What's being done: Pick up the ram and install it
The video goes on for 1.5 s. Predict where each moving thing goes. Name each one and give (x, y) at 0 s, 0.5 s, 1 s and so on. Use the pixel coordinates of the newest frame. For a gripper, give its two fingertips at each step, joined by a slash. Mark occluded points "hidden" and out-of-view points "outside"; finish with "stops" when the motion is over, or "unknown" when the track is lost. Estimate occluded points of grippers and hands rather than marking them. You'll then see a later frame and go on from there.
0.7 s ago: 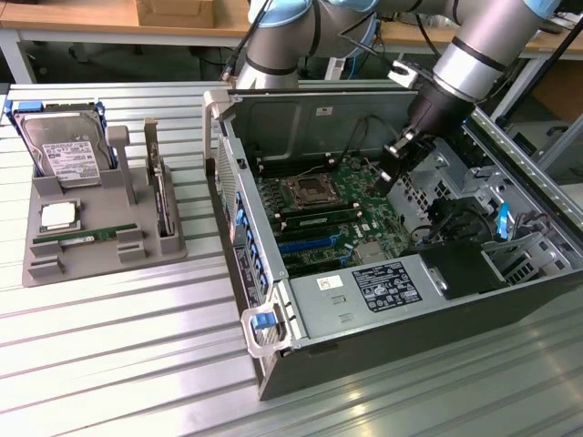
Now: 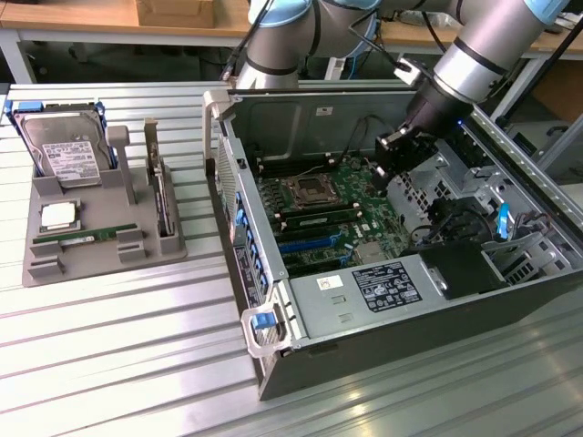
gripper: (378, 186)/(378, 186) (377, 184)/(377, 184) (389, 186)/(389, 186) (400, 185)/(399, 185)

